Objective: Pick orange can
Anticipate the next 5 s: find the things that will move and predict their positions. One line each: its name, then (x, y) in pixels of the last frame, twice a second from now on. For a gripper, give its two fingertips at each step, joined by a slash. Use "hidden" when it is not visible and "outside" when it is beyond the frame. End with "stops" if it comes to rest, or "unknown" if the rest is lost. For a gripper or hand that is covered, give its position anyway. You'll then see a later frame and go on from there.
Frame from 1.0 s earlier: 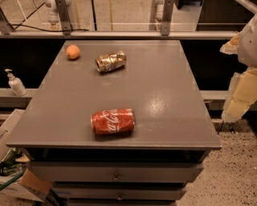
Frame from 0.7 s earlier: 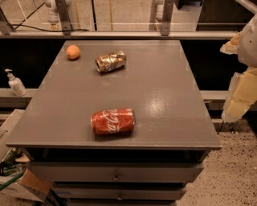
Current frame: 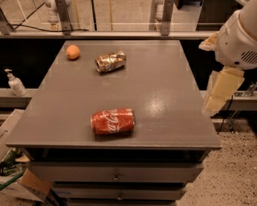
robot gripper: (208, 114)/(200, 47) (186, 105)/(179, 43) (165, 94)/(159, 38) (145, 86)/(142, 32) (127, 82)/(125, 32) (123, 79)/(121, 33) (119, 77)/(118, 35) (114, 76)/(114, 37) (107, 76)/(108, 42) (108, 75)/(109, 45) (109, 72)/(110, 49)

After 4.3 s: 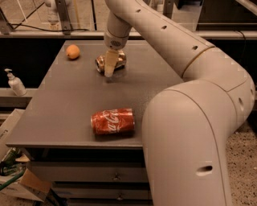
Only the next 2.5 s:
orange-gold can: (111, 62) (109, 60) (108, 59) (108, 55) (112, 45) (116, 39)
robot gripper: (108, 76)/(109, 44) (109, 73)/(110, 48) (109, 70)/(110, 51) (110, 65)/(112, 50) (114, 57)/(116, 42) (118, 51)/(120, 36)

